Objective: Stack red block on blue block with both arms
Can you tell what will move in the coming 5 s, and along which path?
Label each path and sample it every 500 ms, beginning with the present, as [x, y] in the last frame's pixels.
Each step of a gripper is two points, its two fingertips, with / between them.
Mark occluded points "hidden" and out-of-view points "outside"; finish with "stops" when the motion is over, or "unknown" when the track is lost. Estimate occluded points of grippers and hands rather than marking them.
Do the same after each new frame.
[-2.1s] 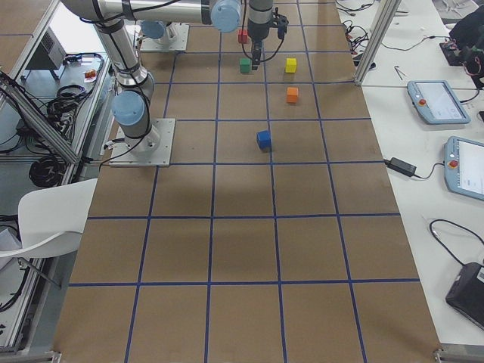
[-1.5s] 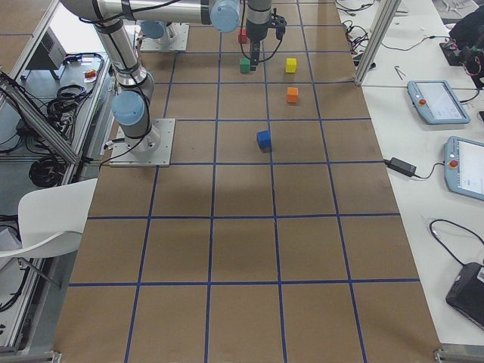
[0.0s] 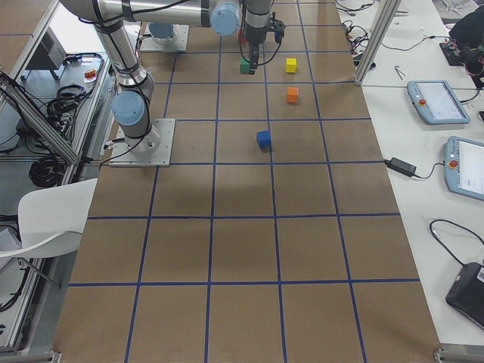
red block: [243, 36] hidden hidden [267, 45] [268, 58] [268, 71] [268, 77] stops
robot's left gripper: [245, 27]/[244, 37] [243, 35]/[242, 41] [253, 37]/[253, 43] [266, 43]/[267, 49] [268, 65]/[270, 71] [268, 75]/[270, 82] [273, 60]/[277, 69] [272, 19]/[272, 28] outside outside outside
robot's right gripper: [251, 59]/[252, 74] [251, 59]/[252, 74] [251, 59]/[251, 74] [251, 60]/[251, 75] [251, 60]/[251, 75] [251, 60]/[251, 75] [251, 60]/[251, 75] [252, 63]/[252, 78] [258, 68]/[258, 83] [274, 66]/[277, 80] [273, 57]/[278, 70]

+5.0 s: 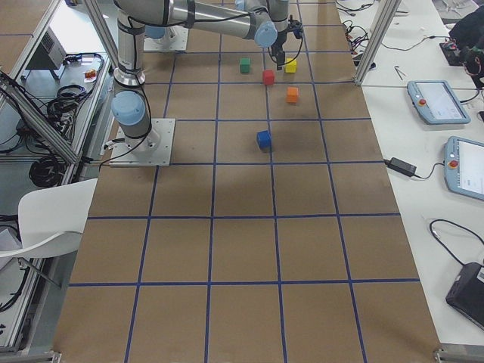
red block: [268, 77] [268, 77] [268, 77] [268, 77] [268, 77] [268, 77] [268, 73] [268, 79] [268, 91] [268, 102] [266, 112]
robot's left gripper: outside outside outside/[254, 0] stops
robot's right gripper: [274, 57]/[279, 70] [268, 59]/[273, 71] [268, 62]/[273, 74] [267, 66]/[271, 78] [266, 69]/[270, 81] [265, 72]/[268, 82] [265, 70]/[267, 77] [267, 70]/[269, 77] [267, 85]/[269, 93] [266, 104]/[269, 112] [264, 116]/[268, 125]

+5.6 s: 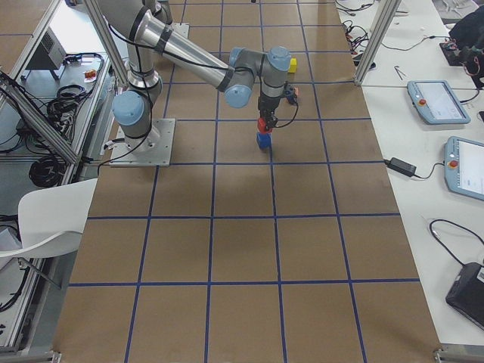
robot's right gripper: [262, 122]/[266, 131] [266, 124]/[270, 133] [265, 126]/[269, 134] [265, 127]/[269, 136] [264, 128]/[268, 136] [262, 128]/[266, 137] [261, 126]/[267, 138] [263, 121]/[269, 136] [267, 107]/[272, 123] [265, 76]/[270, 91] [265, 64]/[269, 77]

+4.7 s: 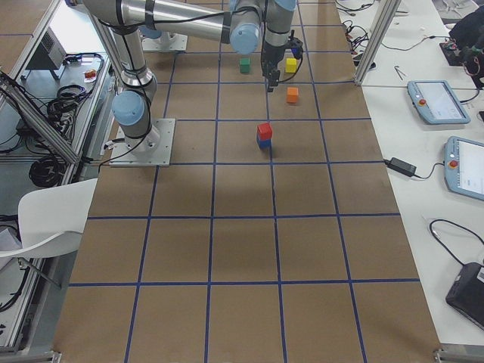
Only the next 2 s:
robot's right gripper: [266, 71]/[271, 85] [263, 59]/[267, 73] [257, 57]/[261, 72] stops

